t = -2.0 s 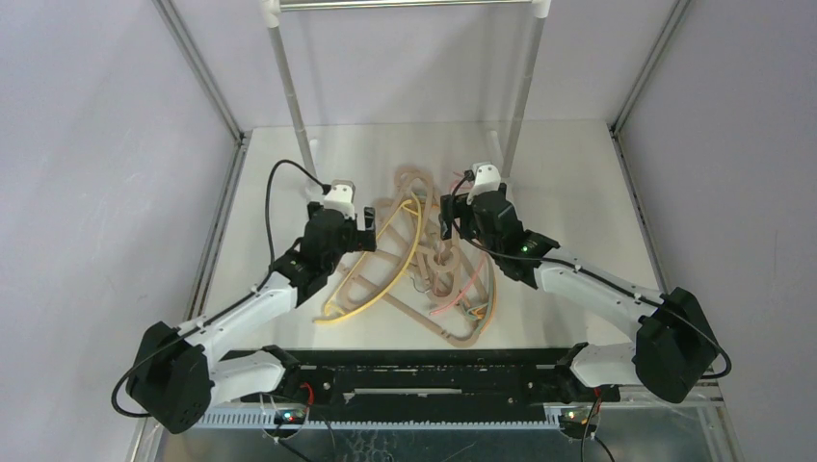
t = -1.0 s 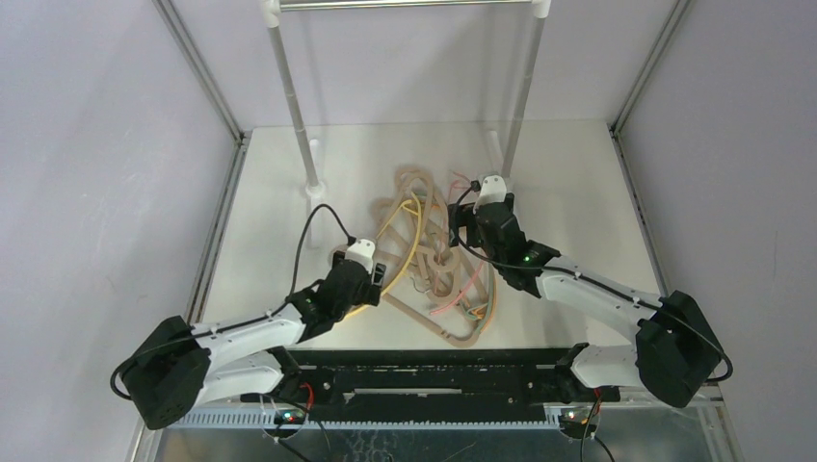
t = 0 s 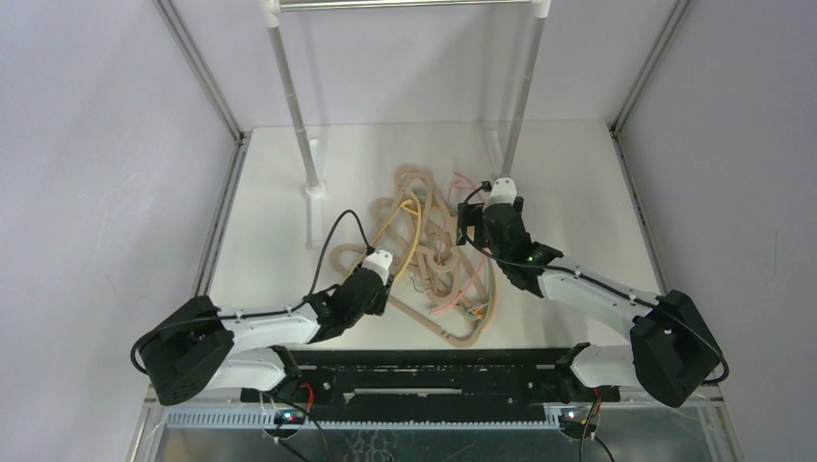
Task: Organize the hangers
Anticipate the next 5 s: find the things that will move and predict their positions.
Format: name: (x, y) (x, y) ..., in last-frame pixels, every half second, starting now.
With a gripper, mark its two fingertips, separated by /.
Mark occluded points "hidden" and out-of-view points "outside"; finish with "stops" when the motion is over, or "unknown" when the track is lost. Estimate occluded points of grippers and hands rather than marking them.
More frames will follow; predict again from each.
yellow hanger: (380, 264) (375, 255) (376, 220) (385, 155) (393, 91) (400, 79) (398, 74) (386, 74) (392, 79) (394, 84) (398, 85)
robot's left gripper: (375, 287)/(387, 292) (385, 284)/(385, 284) (390, 256)/(390, 256) (395, 151)/(395, 151) (409, 98)/(409, 98) (406, 73)/(406, 73) (397, 53)/(397, 53) (385, 57)/(385, 56) (374, 82)/(383, 65) (361, 146)/(379, 136) (373, 238)/(388, 235)
robot's right gripper: (460, 222)/(496, 218) (465, 222)/(500, 219) (470, 222)/(506, 221) (485, 211)/(522, 213) (508, 206)/(546, 211) (512, 206)/(551, 212) (518, 204)/(557, 210) (520, 203)/(559, 210) (519, 207)/(558, 214) (508, 223)/(545, 228) (492, 231)/(528, 234)

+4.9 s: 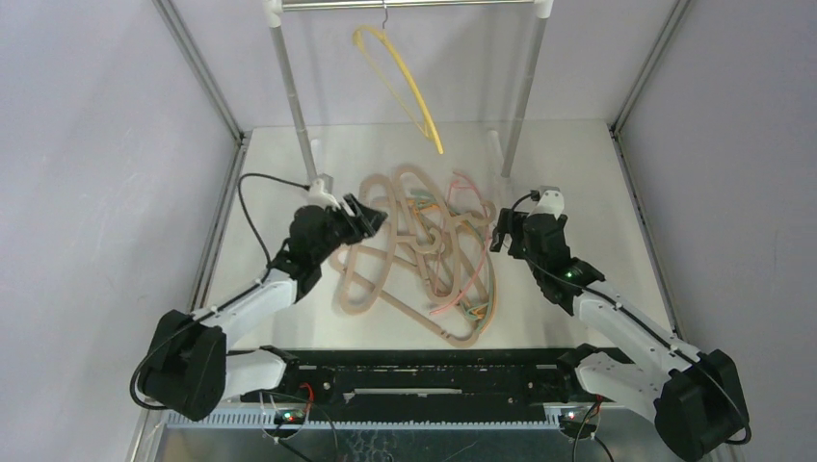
beige hanger: (377, 243) (377, 243) (377, 243) (367, 244) (353, 195) (333, 152) (327, 92) (341, 75) (337, 74) (340, 76) (343, 78)
robot's left gripper: (369, 219)/(385, 214) (371, 259)/(387, 259) (374, 278)/(389, 279) (381, 278)/(382, 278) (380, 234)/(381, 234) (360, 191)/(361, 191) (359, 130)/(360, 129) (369, 95)/(369, 94) (362, 87)/(363, 86) (351, 113)/(362, 98) (364, 215)/(385, 209)

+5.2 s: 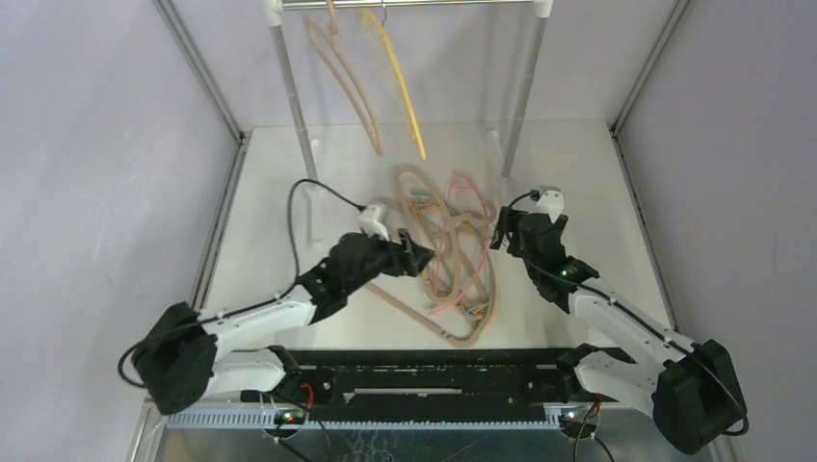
beige hanger: (429, 232) (429, 232) (429, 232) (437, 225) (446, 217) (424, 223) (374, 227) (329, 202) (350, 204) (377, 210) (391, 201)
robot's left gripper: (407, 246)/(431, 249) (446, 252)/(464, 254) (444, 264)/(462, 266) (452, 260)/(466, 262) (461, 259)/(461, 259) (438, 260)/(438, 260) (393, 271)/(393, 271) (360, 247)/(360, 247) (373, 254)/(373, 254) (388, 259)/(388, 259) (398, 256)/(398, 256)
robot's right gripper: (497, 229)/(533, 233) (507, 224)/(543, 231) (512, 229)/(547, 238) stops

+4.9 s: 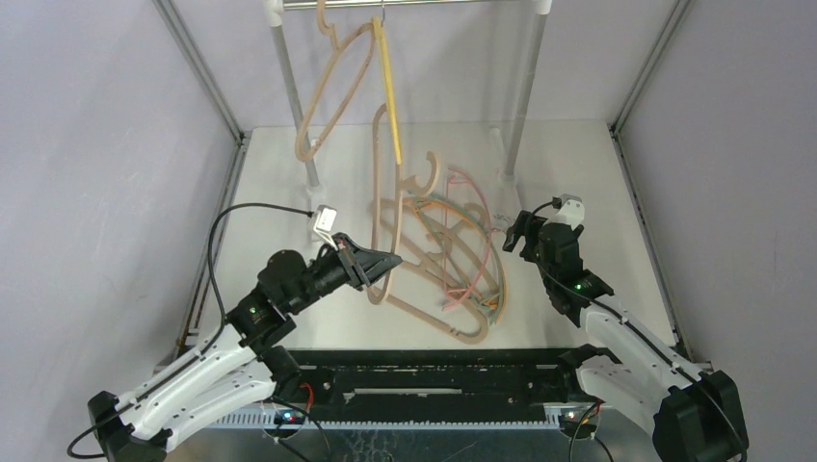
beige hanger: (392, 202) (384, 200) (384, 223) (366, 223) (369, 226) (368, 225) (330, 219) (354, 219) (344, 218) (334, 225) (346, 222)
robot's left gripper: (398, 256)/(398, 256) (393, 258)/(393, 258) (391, 274)/(391, 274) (378, 275)/(378, 275) (380, 276)/(380, 276) (380, 275)/(380, 275) (354, 267)/(354, 267) (370, 267)/(370, 267) (373, 271)/(373, 271) (356, 276)/(356, 276) (364, 283)/(364, 283)
robot's right gripper: (509, 230)/(544, 238) (509, 230)/(543, 238) (506, 231)/(541, 238) (499, 235)/(534, 240) (480, 200)/(516, 204) (479, 207)/(515, 210) stops

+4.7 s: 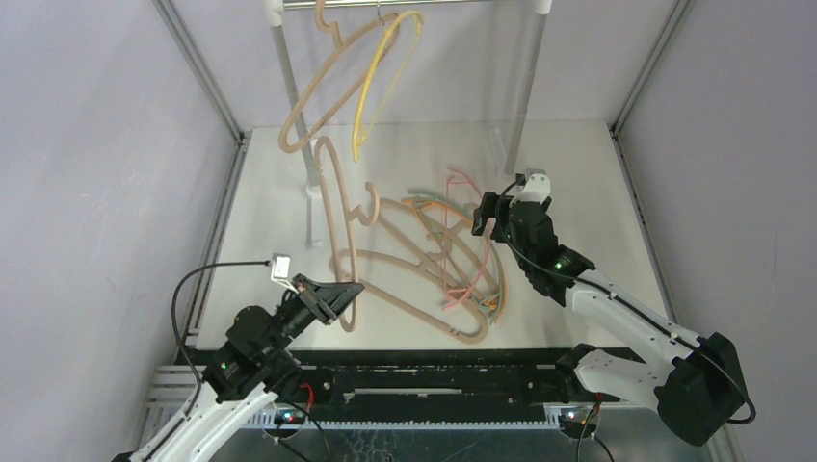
beige hanger: (341, 231) (351, 215) (359, 181) (366, 147) (372, 117) (379, 87) (364, 79) (355, 77) (350, 77) (343, 79) (337, 79)
robot's left gripper: (361, 283)/(361, 283) (365, 277)/(365, 277) (377, 256)/(377, 256) (375, 200)/(375, 200) (382, 156)/(382, 156) (387, 124)/(387, 124) (364, 98)/(364, 98) (365, 100)/(365, 100) (359, 108)/(358, 100) (342, 117)/(347, 104) (327, 132)/(339, 120)
robot's right gripper: (475, 211)/(512, 214) (478, 209)/(514, 212) (483, 210)/(520, 213) (484, 210)/(521, 213) (487, 208)/(524, 212) (497, 206)/(534, 211) (499, 206)/(536, 211) stops

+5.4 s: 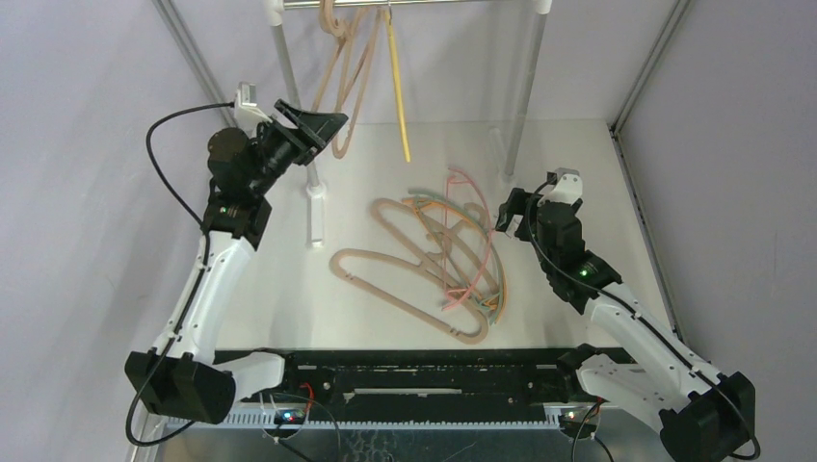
yellow hanger: (398, 83) (393, 83) (388, 81) (386, 77) (385, 75) (386, 70) (386, 73) (387, 72) (383, 75) (388, 79) (389, 80)
robot's left gripper: (331, 127)/(343, 115) (316, 73)/(327, 63) (326, 62)/(326, 62) (333, 50)/(333, 50) (343, 28)/(343, 28) (343, 33)/(343, 33) (321, 62)/(327, 58) (318, 141)/(334, 137) (315, 160)/(331, 157) (318, 167)/(334, 164) (321, 176)/(337, 173)
robot's right gripper: (502, 206)/(539, 212) (503, 206)/(540, 212) (507, 205)/(544, 212) (511, 204)/(548, 212) (516, 203)/(552, 211) (517, 202)/(554, 211) (513, 204)/(549, 211) (484, 235)/(518, 238) (471, 258)/(497, 263) (469, 258)/(493, 262) (462, 263)/(486, 267)

